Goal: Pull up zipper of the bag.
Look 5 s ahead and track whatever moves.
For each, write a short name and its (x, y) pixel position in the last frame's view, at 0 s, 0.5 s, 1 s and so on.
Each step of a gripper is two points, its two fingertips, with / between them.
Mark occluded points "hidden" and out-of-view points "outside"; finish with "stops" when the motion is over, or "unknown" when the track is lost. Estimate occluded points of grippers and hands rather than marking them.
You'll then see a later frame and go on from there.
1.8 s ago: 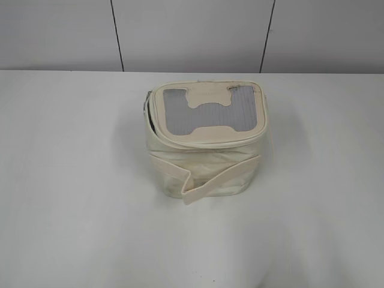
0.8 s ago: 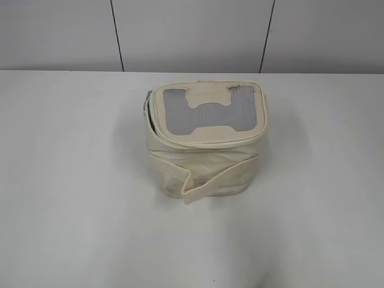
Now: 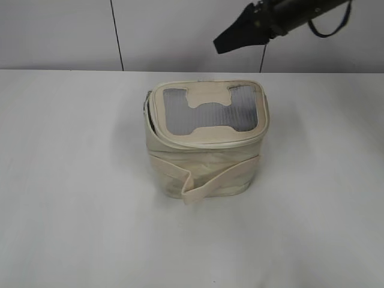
metal ring zipper pull: (146, 101) (146, 101) (146, 101) (146, 100) (145, 99) (145, 99) (142, 108) (138, 122) (165, 138) (195, 155) (208, 164)
robot's left gripper: outside (63, 77)/(70, 76) (97, 92)/(100, 92) (126, 101)/(132, 110) (141, 102)/(148, 116) (144, 100)/(150, 113) (146, 113)/(146, 114) (132, 132)/(132, 133) (182, 186)/(183, 187) (223, 184)/(227, 191) (162, 134)/(174, 147)
robot's right gripper: (215, 44)/(223, 41) (183, 61)/(191, 58) (177, 82)/(185, 79) (183, 85)/(184, 85) (183, 85)/(183, 85) (183, 85)/(183, 85) (182, 85)/(183, 85) (182, 85)/(183, 85) (181, 84)/(182, 84) (180, 83)/(183, 83) (237, 38)/(247, 42)

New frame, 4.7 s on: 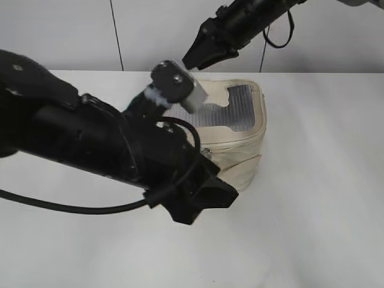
metal ring zipper pull: (208, 163) (208, 165) (207, 165) (206, 164) (206, 163) (207, 162) (208, 162) (212, 159) (197, 156) (199, 158) (201, 161)
metal ring zipper pull: (263, 99) (263, 99) (263, 99) (263, 101) (263, 105) (262, 110) (266, 122) (270, 141) (211, 159) (213, 161) (215, 163)
robot's left gripper: (217, 176)/(231, 199) (165, 69)/(177, 76) (220, 64)/(226, 70) (220, 89)/(223, 92) (220, 91)/(221, 92) (218, 91)/(219, 92) (219, 91)/(220, 92) (220, 90)/(221, 90) (225, 91)/(226, 91) (216, 75)/(226, 76) (170, 45)/(182, 47)
robot's right gripper: (187, 60)/(197, 62) (279, 53)/(287, 59) (284, 100)/(295, 101) (279, 112)/(290, 110) (258, 124)/(268, 119) (245, 113)/(252, 110) (257, 126)/(257, 126) (269, 157)/(270, 157) (204, 177)/(204, 176) (218, 203)/(236, 194) (308, 198)/(332, 191)

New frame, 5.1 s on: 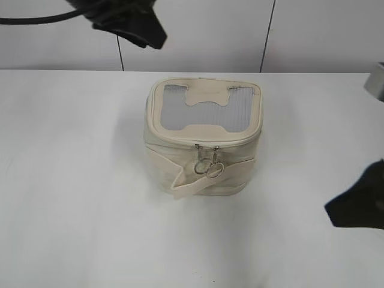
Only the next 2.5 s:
robot's left gripper: (144, 42)/(156, 44) outside stops
robot's right gripper: (335, 210)/(360, 199) outside stops

